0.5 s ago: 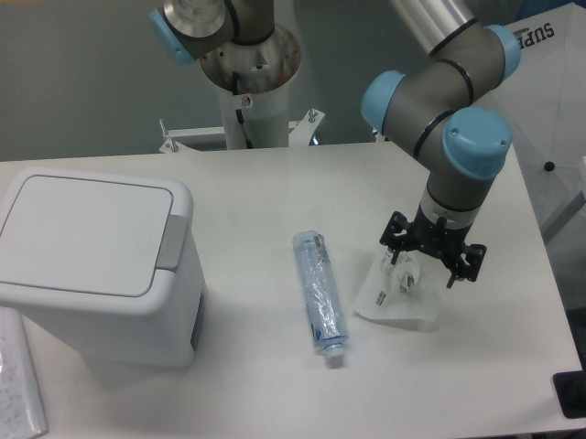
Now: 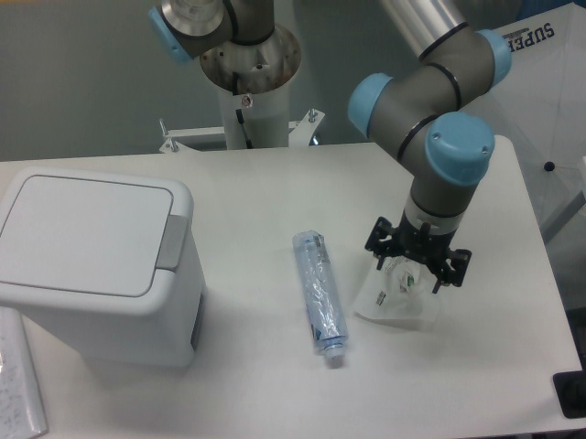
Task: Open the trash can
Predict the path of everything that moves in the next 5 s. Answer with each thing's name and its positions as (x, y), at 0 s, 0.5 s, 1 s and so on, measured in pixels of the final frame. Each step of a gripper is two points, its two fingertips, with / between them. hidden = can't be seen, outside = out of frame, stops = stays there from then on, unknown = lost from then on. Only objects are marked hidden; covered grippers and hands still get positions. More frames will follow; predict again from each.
white trash can lid: (85, 235) (85, 235) (85, 235) (85, 235) (85, 235) (85, 235) (85, 235) (62, 219) (14, 190) (11, 194) (11, 194)
gripper: (433, 288)/(382, 266) (397, 303)/(340, 292) (344, 316)/(283, 303) (326, 293)/(263, 279) (265, 270)/(200, 253) (243, 271)/(178, 252) (244, 273)/(180, 254) (243, 275)/(180, 256) (248, 275)/(183, 256) (319, 285)/(250, 265) (391, 293)/(326, 280)

